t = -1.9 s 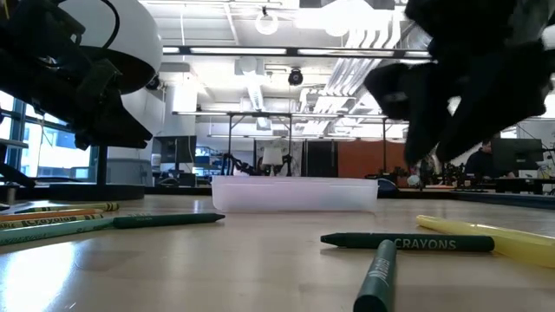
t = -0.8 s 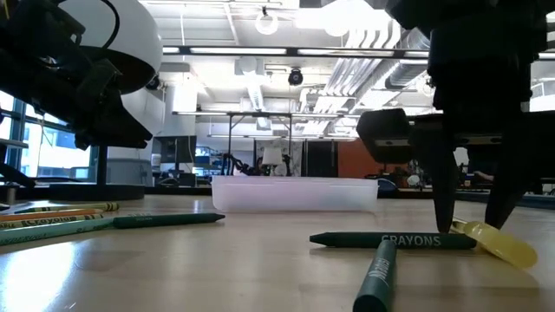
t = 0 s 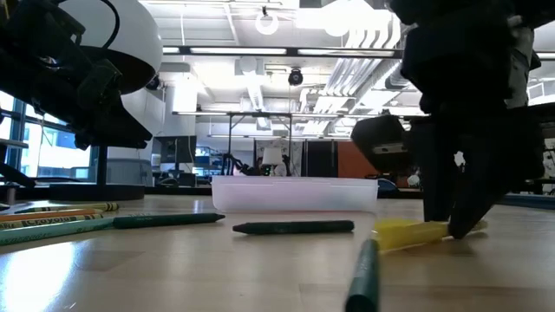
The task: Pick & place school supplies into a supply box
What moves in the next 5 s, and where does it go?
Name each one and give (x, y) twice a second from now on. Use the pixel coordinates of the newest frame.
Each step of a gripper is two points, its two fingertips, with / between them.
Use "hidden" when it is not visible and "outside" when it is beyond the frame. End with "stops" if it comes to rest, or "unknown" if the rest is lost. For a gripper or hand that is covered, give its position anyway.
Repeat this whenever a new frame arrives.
yellow pen: (427, 233) (408, 237) (406, 236) (409, 236) (407, 235) (370, 210) (298, 147) hidden hidden hidden hidden
dark green crayon: (294, 227) (276, 220) (265, 216) stops
dark green crayon: (364, 277) (280, 274) (227, 270) (195, 266) (179, 264) (173, 263) stops
robot's right gripper: (457, 273)/(447, 271) (446, 308)/(424, 299) (447, 291)/(425, 280) (459, 291)/(435, 279) (429, 304)/(405, 292) (413, 306)/(410, 304) (322, 132)/(320, 131) (300, 183)/(300, 182) (281, 166)/(281, 163) (264, 176)/(260, 174) (268, 226)/(263, 222)

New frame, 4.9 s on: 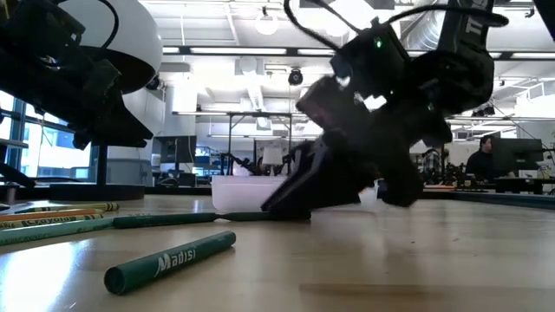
dark green crayon: (169, 263) (169, 263) (169, 263) (169, 263) (169, 263) (169, 263) (174, 261) (185, 257) (177, 256) (147, 257) (191, 212)
robot's right gripper: (267, 216)/(262, 212) (271, 247)/(270, 246) (245, 143)/(245, 143) (282, 176)/(281, 175) (268, 160)/(268, 157) (258, 72)/(249, 76) (146, 111)/(135, 113) (146, 227)/(131, 222) (175, 288)/(159, 281) outside (153, 214)/(149, 211)

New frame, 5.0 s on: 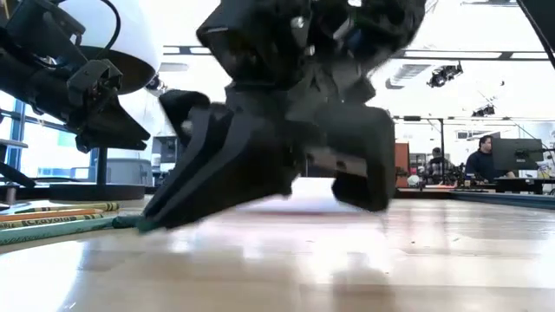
dark green crayon: (191, 212) (227, 171) hidden hidden hidden hidden hidden hidden hidden hidden hidden
robot's left gripper: (146, 145)/(148, 135) (146, 145)/(148, 135) (146, 146)/(148, 135) (146, 145)/(148, 134) (156, 78)/(152, 56) (118, 72)/(111, 50) outside outside outside outside (5, 215)/(6, 215)
robot's right gripper: (153, 214)/(149, 211) (208, 154)/(206, 153) (233, 172)/(232, 171) (228, 170)/(227, 169) (204, 136)/(204, 135) (210, 140)/(210, 139) (211, 141)/(210, 140) (212, 142)/(212, 142) (214, 144)/(213, 144) (214, 144)/(214, 144) (223, 127)/(222, 126)

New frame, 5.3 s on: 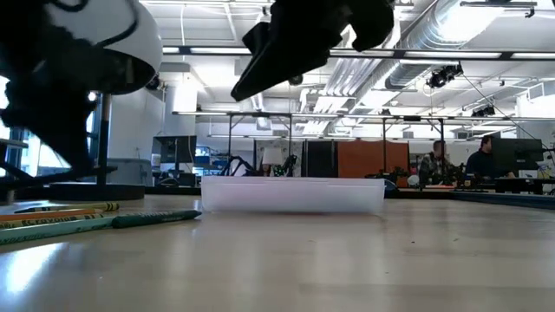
black pen: (52, 179) (216, 123) (257, 146) hidden hidden hidden hidden hidden hidden hidden hidden
robot's left gripper: (88, 173)/(89, 172) (247, 108)/(248, 106) (297, 136)/(298, 135) (287, 147)/(291, 140) (223, 80)/(224, 67) (103, 76)/(102, 63) outside outside outside outside outside
robot's right gripper: (238, 94)/(236, 94) (306, 135)/(304, 135) (396, 144)/(390, 145) (400, 145)/(394, 145) (391, 144)/(386, 144) (371, 144)/(366, 144) (364, 144)/(360, 144) (350, 146)/(346, 146) (330, 147)/(326, 146) stops

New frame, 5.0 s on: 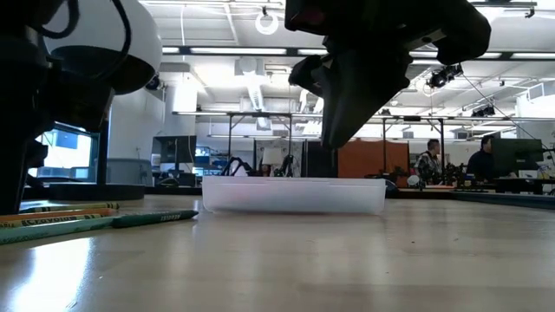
black pen: hidden hidden hidden hidden hidden (160, 139) (284, 145) hidden hidden hidden hidden
robot's left gripper: outside outside outside outside outside (212, 114)/(213, 113) (300, 149)/(302, 147) (301, 150)/(307, 145) (197, 96)/(199, 93) (115, 46)/(122, 42) (71, 147)/(79, 141)
robot's right gripper: (334, 146)/(330, 146) (338, 146)/(334, 146) (343, 147)/(338, 147) (343, 147)/(339, 147) (343, 147)/(339, 148) (425, 159)/(419, 160) (442, 159)/(436, 160) (437, 159)/(431, 159) (427, 158)/(421, 158) (425, 158)/(419, 158) (410, 156)/(404, 156)

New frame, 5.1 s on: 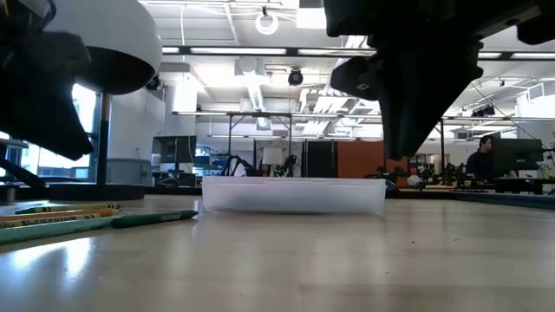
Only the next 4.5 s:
robot's left gripper: (78, 158)/(88, 150) (85, 172)/(93, 162) (75, 210)/(85, 205) (89, 221)/(99, 217) (84, 225)/(96, 221) (84, 225)/(96, 221) (85, 225)/(95, 222) (94, 228)/(102, 228) (92, 231)/(97, 231) (104, 226)/(107, 226)
robot's right gripper: (405, 157)/(400, 157) (392, 157)/(387, 157) (370, 158)/(365, 158) (344, 156)/(340, 156) (314, 147)/(311, 147) (312, 147)/(309, 147) (308, 145)/(305, 145) (289, 133)/(287, 133) (365, 205)/(361, 205) (370, 209)/(366, 209)

